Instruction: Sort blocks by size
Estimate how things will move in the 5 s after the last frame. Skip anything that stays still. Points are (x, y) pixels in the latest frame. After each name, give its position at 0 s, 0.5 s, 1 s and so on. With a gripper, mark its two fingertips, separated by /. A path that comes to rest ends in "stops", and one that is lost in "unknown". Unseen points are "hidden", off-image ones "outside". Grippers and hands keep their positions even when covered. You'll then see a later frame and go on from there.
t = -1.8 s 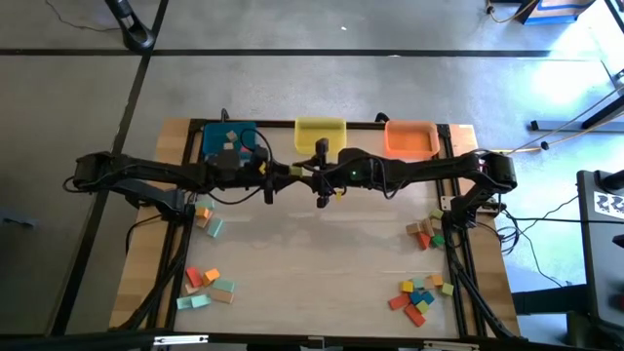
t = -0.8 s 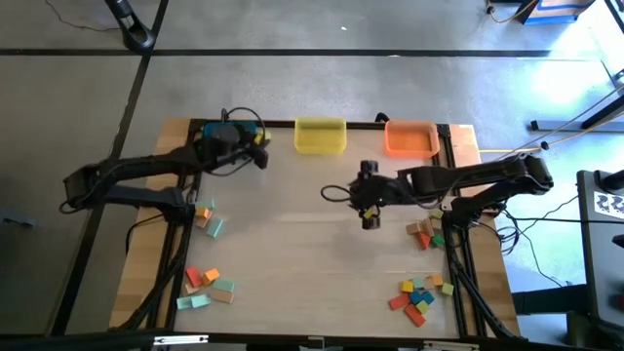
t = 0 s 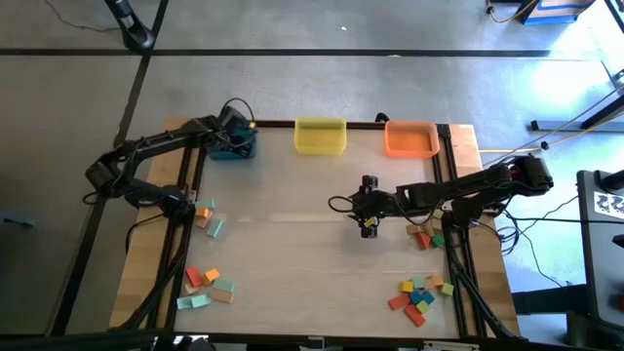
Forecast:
robot's left gripper: (231, 141)/(238, 144) (229, 137)/(241, 144) (233, 160)/(241, 172) (222, 185)/(226, 199) (208, 194)/(211, 209) (206, 197)/(209, 211) (205, 199)/(207, 213) (203, 202)/(204, 216) (199, 204)/(200, 218) (200, 208)/(201, 215) (212, 199)/(213, 206)

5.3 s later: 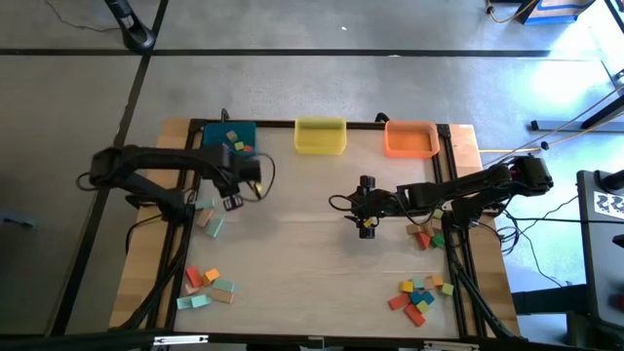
robot's left gripper: (227, 179)/(230, 186) (231, 145)/(236, 150) (229, 129)/(238, 135) (246, 132)/(256, 140) (272, 159)/(281, 169) (280, 168)/(288, 179) stops
robot's right gripper: (345, 216)/(345, 199) (345, 216)/(345, 199) (345, 216)/(345, 199) (369, 215)/(370, 198) (404, 228)/(410, 214) (425, 245)/(434, 232) (425, 250)/(436, 238) (429, 258)/(440, 246) (414, 268)/(422, 254) (391, 259)/(396, 244) (381, 238)/(385, 223)

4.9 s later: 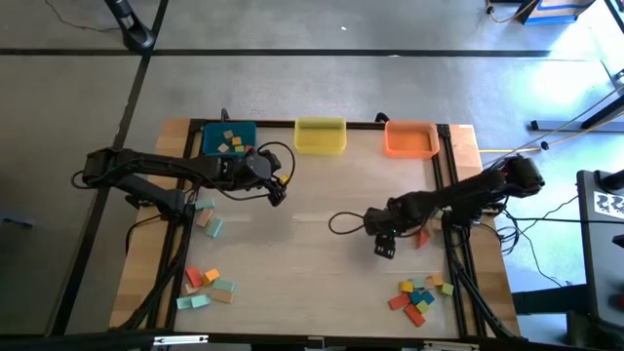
robot's left gripper: (281, 168)/(289, 179) (281, 169)/(289, 180) (281, 169)/(289, 180) (281, 169)/(289, 180) (282, 169)/(289, 180) (282, 168)/(288, 180) (300, 176)/(304, 191) (319, 189)/(319, 205) (326, 190)/(326, 206) (326, 188)/(327, 204) (326, 190)/(327, 200)
robot's right gripper: (379, 243)/(383, 228) (383, 235)/(390, 220) (376, 233)/(382, 219) (379, 236)/(384, 222) (381, 233)/(384, 226) (367, 225)/(369, 217) (346, 213)/(347, 206) (329, 206)/(328, 198) (323, 199)/(322, 192) (319, 197)/(318, 190) (318, 197)/(317, 191)

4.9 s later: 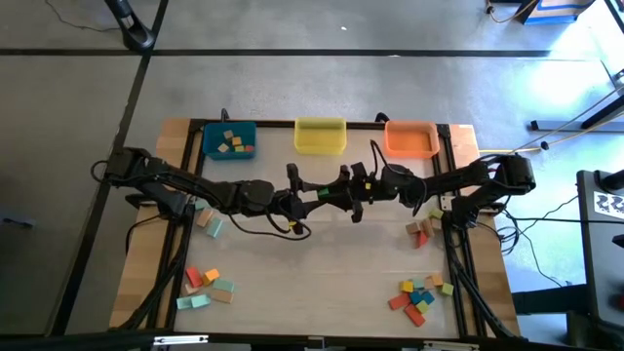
green cube: (323, 193) (323, 195) hidden hidden hidden hidden hidden hidden (246, 135) stops
robot's left gripper: (326, 189)/(327, 200) (326, 192)/(327, 201) (304, 167)/(307, 175) (264, 130)/(269, 136) (238, 126)/(245, 130) (233, 127)/(240, 131) (241, 130)/(251, 137) (281, 158)/(288, 168) (288, 181)/(293, 193) stops
robot's right gripper: (318, 197)/(317, 191) (322, 202)/(319, 190) (344, 198)/(343, 183) (342, 200)/(345, 185) (339, 206)/(341, 191) (339, 206)/(341, 192) (339, 206)/(341, 192) (339, 207)/(341, 193) (386, 223)/(388, 208) (409, 228)/(409, 213) (412, 232)/(411, 217)

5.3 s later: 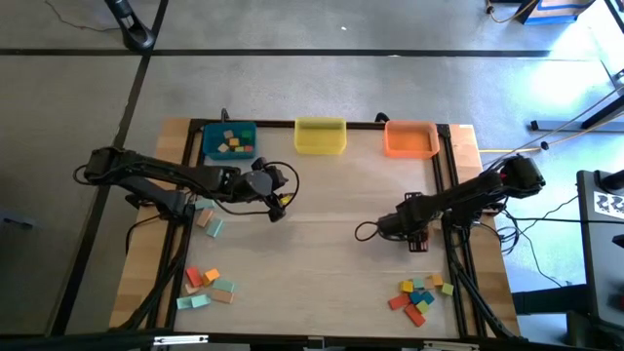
robot's right gripper: (416, 233)/(415, 218) (414, 233)/(413, 222) (398, 228)/(397, 220) (392, 173)/(393, 165) (403, 136)/(407, 130) (403, 135)/(411, 126) (401, 157)/(408, 145) (405, 192)/(409, 180) (415, 223)/(417, 210) (415, 239)/(416, 225) (420, 248)/(418, 234)

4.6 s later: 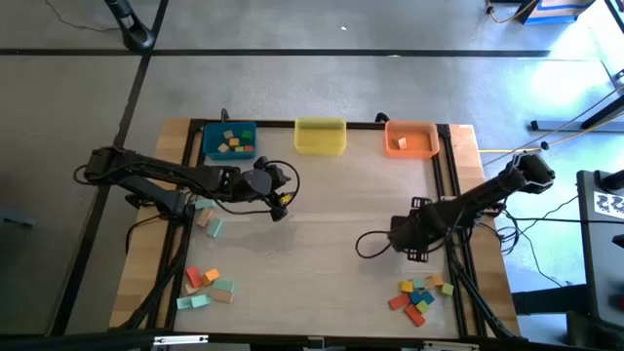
robot's right gripper: (413, 239)/(414, 226) (423, 250)/(420, 236) (425, 248)/(422, 235) (423, 249)/(419, 236) (416, 255)/(411, 242) (415, 258)/(409, 246) (413, 258)/(409, 250) (393, 244)/(391, 235) (387, 188)/(389, 180) (401, 141)/(406, 134) (409, 121)/(416, 117)

